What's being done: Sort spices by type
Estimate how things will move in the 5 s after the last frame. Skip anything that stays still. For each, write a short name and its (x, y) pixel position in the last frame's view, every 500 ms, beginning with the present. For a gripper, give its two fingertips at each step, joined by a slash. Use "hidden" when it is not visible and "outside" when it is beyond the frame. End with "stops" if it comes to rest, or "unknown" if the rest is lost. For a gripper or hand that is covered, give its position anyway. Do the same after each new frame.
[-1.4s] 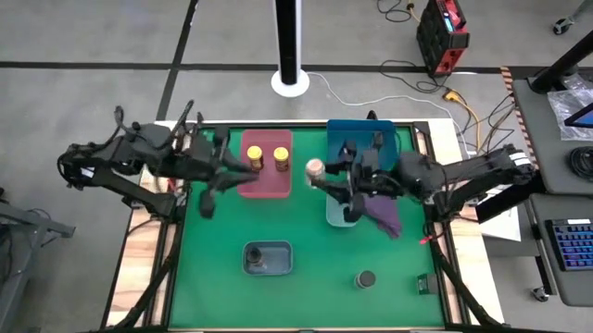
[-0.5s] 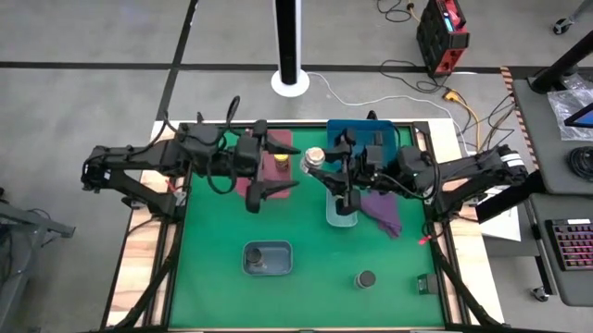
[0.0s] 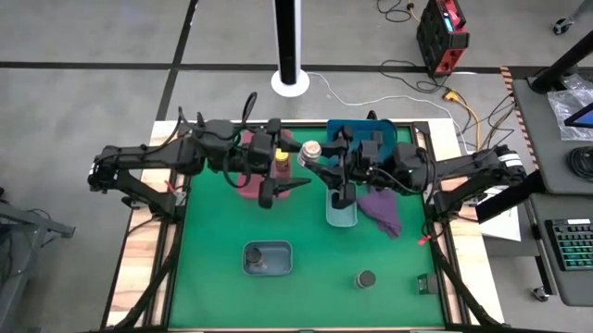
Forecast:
robot's left gripper: (312, 151)/(311, 179) (313, 143)/(312, 167) (313, 152)/(311, 170) (313, 153)/(311, 169) (308, 148)/(307, 165) (303, 143)/(303, 157) (301, 142)/(302, 156) (301, 141)/(302, 155) (301, 141)/(302, 155) (301, 141)/(302, 155) (299, 136)/(302, 155)
robot's right gripper: (307, 161)/(308, 147) (307, 161)/(307, 147) (307, 161)/(307, 148) (308, 163)/(307, 146) (308, 161)/(309, 145) (309, 160)/(310, 143) (322, 150)/(326, 131) (314, 150)/(321, 126) (301, 156)/(308, 132) (302, 154)/(306, 139) (303, 150)/(307, 139)

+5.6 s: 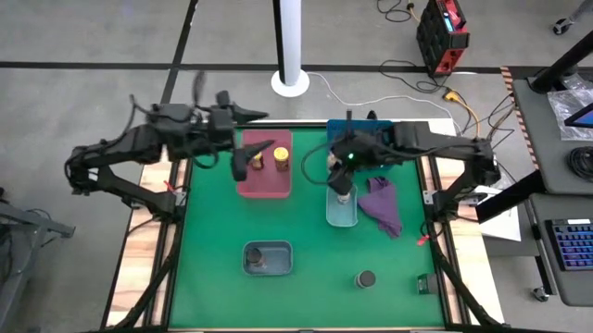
small clear bottle with pink cap: (334, 162) (341, 197) hidden hidden hidden hidden hidden hidden hidden (344, 207) (344, 207)
robot's left gripper: (270, 117)/(277, 141) (239, 109)/(245, 132) (243, 110)/(250, 132) stops
robot's right gripper: (331, 165)/(336, 156) (336, 198)/(342, 192) (340, 211)/(346, 205) (338, 211)/(345, 204) (338, 213)/(346, 204) (332, 208)/(341, 198) (329, 207)/(329, 206) (337, 210)/(337, 210) (329, 198)/(329, 198) (321, 213)/(321, 213) (320, 212)/(320, 212)

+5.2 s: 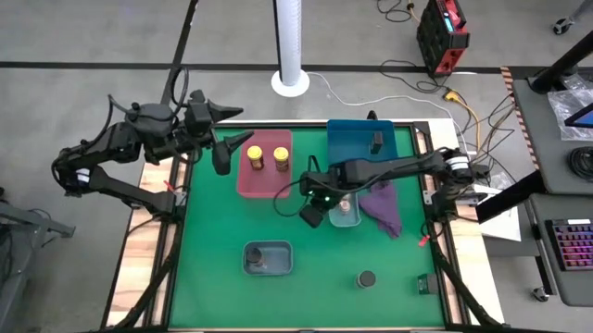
robot's left gripper: (243, 111)/(253, 131) (243, 112)/(252, 131) (247, 122)/(253, 143) (247, 122)/(253, 143) (246, 122)/(253, 143) (247, 131)/(253, 152) (247, 131)/(253, 152) (231, 124)/(236, 143) (215, 122)/(220, 139) (215, 125)/(220, 141) (239, 170)/(241, 191)
robot's right gripper: (315, 208)/(315, 208) (349, 207)/(349, 207) (371, 243)/(371, 242) (381, 274)/(389, 270) (358, 279)/(379, 270) (357, 284)/(375, 276) (359, 282)/(370, 277) (318, 249)/(326, 241) (290, 250)/(296, 239) (285, 247)/(291, 236) (299, 229)/(304, 217)

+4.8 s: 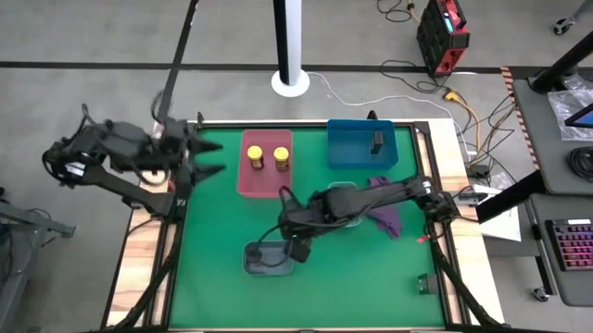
black-lidded spice jar with purple label: hidden hidden hidden (282, 208) (279, 197) (272, 187) (269, 185) (270, 187) (274, 189) (288, 185) (294, 181)
robot's left gripper: (224, 147)/(227, 165) (260, 186)/(264, 207) (279, 198)/(284, 221) (281, 198)/(286, 218) (279, 196)/(283, 207) (273, 178)/(275, 191) (275, 183)/(273, 199) (286, 186)/(284, 203) (286, 180)/(285, 202) (278, 170)/(279, 194) (271, 159)/(274, 183)
robot's right gripper: (296, 239)/(301, 228) (293, 220)/(298, 206) (296, 215)/(299, 201) (292, 215)/(296, 201) (292, 214)/(299, 191) (304, 193)/(311, 164) (276, 214)/(279, 182) (269, 214)/(271, 184) (271, 204)/(274, 185) (286, 195)/(290, 178) (298, 189)/(302, 174)

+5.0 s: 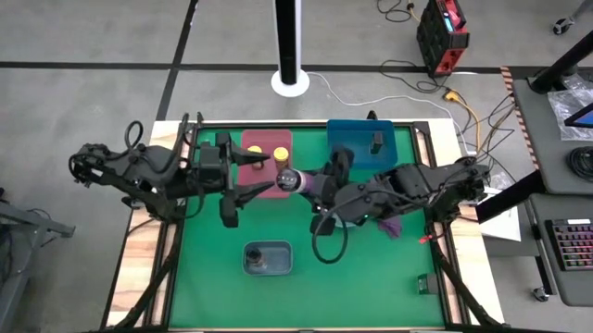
robot's left gripper: (271, 159)/(274, 183) (285, 164)/(291, 194) (290, 165)/(295, 190) (290, 169)/(294, 186) (284, 176)/(288, 191) (275, 228)/(278, 242) (278, 251)/(280, 264) (277, 246)/(280, 258) stops
robot's right gripper: (298, 189)/(302, 174) (298, 190)/(302, 175) (298, 190)/(302, 175) (296, 195)/(302, 175) (299, 197)/(306, 174) (312, 190)/(320, 171) (316, 189)/(323, 171) (315, 189)/(323, 170) stops

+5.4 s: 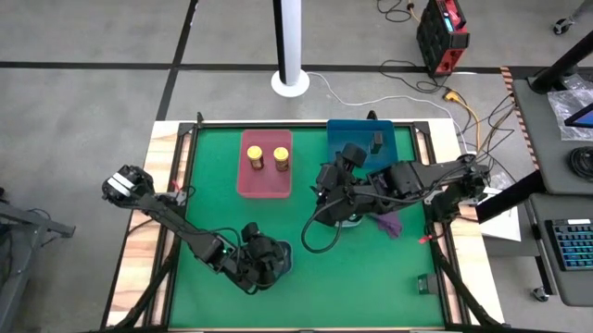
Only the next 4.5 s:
robot's left gripper: (278, 246)/(283, 258) (277, 245)/(283, 261) (276, 243)/(283, 260) (273, 241)/(279, 258) (270, 242)/(275, 260) (262, 223)/(268, 240) (256, 204)/(263, 220) (256, 202)/(263, 219) stops
robot's right gripper: (312, 186)/(320, 167) (311, 187)/(321, 167) (311, 187)/(321, 167) (311, 187)/(321, 166) (312, 185)/(322, 164) (339, 190)/(351, 176) (364, 254)/(378, 241) (408, 276)/(424, 269) (420, 286)/(441, 281) (419, 289)/(439, 284)

